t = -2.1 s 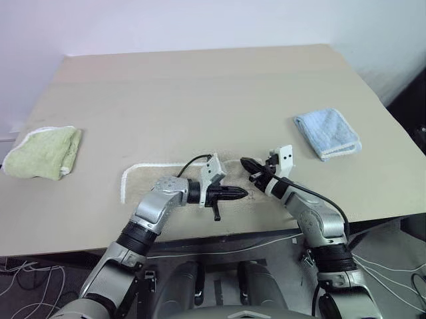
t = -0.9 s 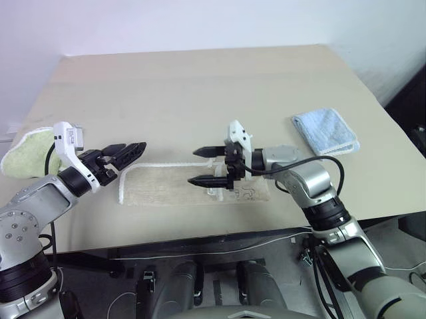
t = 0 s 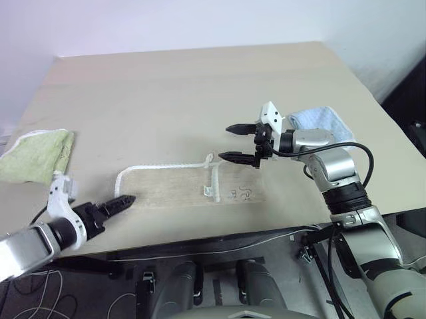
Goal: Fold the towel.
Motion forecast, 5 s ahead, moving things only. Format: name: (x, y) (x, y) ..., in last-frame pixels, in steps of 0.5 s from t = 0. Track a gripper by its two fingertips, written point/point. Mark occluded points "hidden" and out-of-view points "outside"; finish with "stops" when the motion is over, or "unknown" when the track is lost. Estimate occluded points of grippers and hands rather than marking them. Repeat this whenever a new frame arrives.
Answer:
beige towel: (194, 184) (194, 184) (194, 184) (199, 183) (210, 180) (225, 177) (234, 177) (238, 180) stops
left gripper: (136, 197)/(124, 201) (135, 190)/(125, 197) (142, 182)/(135, 190) (151, 175)/(146, 181) (168, 161)/(165, 165) (214, 160)/(212, 162) (253, 172)/(251, 173) (267, 185)/(264, 186) (263, 189)/(259, 188) (233, 166)/(228, 160) (225, 167)/(223, 165)
right gripper: (218, 155)/(225, 129) (226, 157)/(233, 131) (230, 161)/(237, 135) (235, 161)/(244, 135) (242, 156)/(252, 131) (259, 146)/(275, 124) (278, 140)/(300, 121) (286, 142)/(311, 124) (281, 141)/(302, 126) (259, 139)/(267, 132) (245, 149)/(247, 147)

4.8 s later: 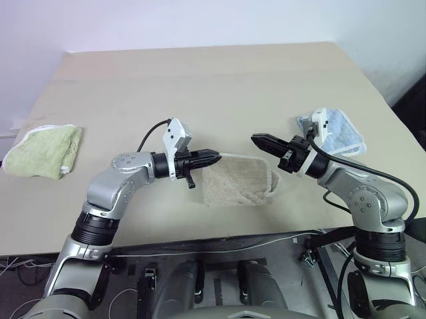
beige towel: (240, 181) (239, 183) (238, 183) (238, 183) (238, 183) (238, 183) (238, 183) (238, 183) (268, 136) (304, 123) (334, 122)
left gripper: (222, 157)/(220, 154) (228, 180)/(227, 177) (228, 185)/(223, 179) (224, 166)/(210, 150) (227, 163)/(209, 141) (228, 168)/(211, 144) (229, 174)/(213, 150) (229, 175)/(213, 150) (225, 160)/(207, 138) (223, 150)/(204, 131) (223, 143)/(202, 126)
right gripper: (251, 138)/(253, 135) (238, 163)/(240, 161) (235, 172)/(238, 166) (242, 175)/(248, 158) (266, 179)/(276, 172) (262, 181)/(271, 179) (249, 182)/(256, 184) (249, 185)/(251, 187) (277, 138)/(279, 141) (310, 127)/(312, 131) (337, 128)/(338, 134)

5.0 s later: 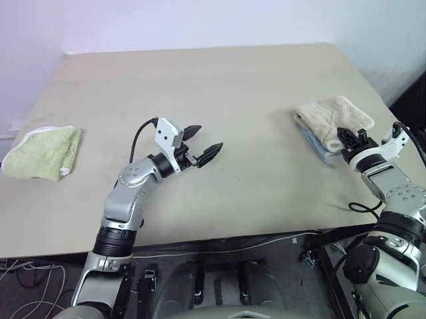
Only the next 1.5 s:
beige towel: (334, 122) (346, 115) (341, 125) (340, 129)
right gripper: (337, 128)/(338, 134) (350, 118)/(349, 124) (344, 135)/(343, 140) (347, 131)/(344, 144)

